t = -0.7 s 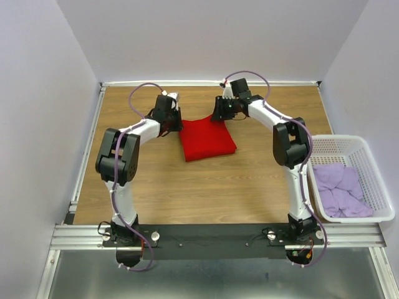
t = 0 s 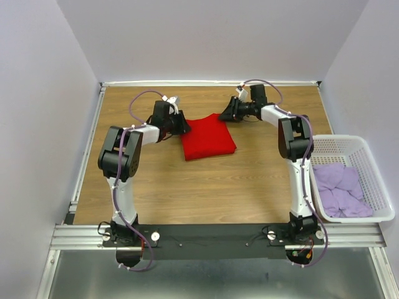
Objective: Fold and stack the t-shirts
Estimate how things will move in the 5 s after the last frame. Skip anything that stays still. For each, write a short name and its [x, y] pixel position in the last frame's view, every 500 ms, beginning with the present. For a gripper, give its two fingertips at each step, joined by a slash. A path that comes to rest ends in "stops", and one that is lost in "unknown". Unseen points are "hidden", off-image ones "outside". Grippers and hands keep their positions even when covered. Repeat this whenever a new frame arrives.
robot's left gripper: [186, 129]/[190, 128] [184, 122]/[190, 122] [190, 162]/[190, 162] [182, 154]/[185, 154] [149, 133]/[164, 130] [134, 133]/[154, 130] [135, 134]/[155, 131] [136, 134]/[156, 131] [136, 134]/[156, 132] stops
robot's right gripper: [218, 119]/[221, 120] [222, 121]/[224, 122] [225, 152]/[225, 152] [225, 143]/[226, 144] [193, 147]/[195, 148] [193, 147]/[195, 149] [182, 143]/[183, 144] [178, 153]/[180, 153] [196, 131]/[207, 131] [224, 141]/[236, 141] [223, 145]/[232, 145]

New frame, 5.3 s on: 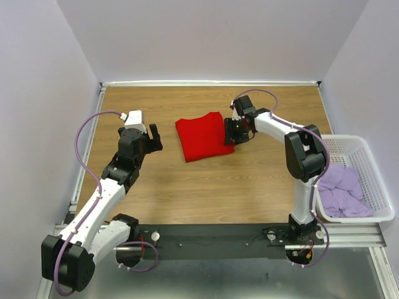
folded red t-shirt: [204, 137] [204, 137] [204, 137] [214, 133] [245, 122] [284, 112] [303, 112] [309, 112] stops
robot's left gripper: [139, 137]/[158, 135] [139, 138]/[157, 136] [139, 139]/[158, 137] [139, 139]/[158, 137] [139, 138]/[158, 136] [140, 139]/[158, 137] [142, 139]/[160, 138] [143, 139]/[161, 138] [137, 134]/[158, 132] [104, 129]/[128, 122] [91, 143]/[115, 134]
robot's right gripper: [225, 144]/[235, 144] [223, 142]/[233, 142] [225, 144]/[231, 144] [231, 139]/[231, 139] [274, 120]/[274, 120] [310, 113]/[310, 113] [327, 115]/[327, 115] [329, 117]/[337, 117] [324, 92]/[345, 99] [334, 107]/[357, 121] [328, 137]/[352, 148]

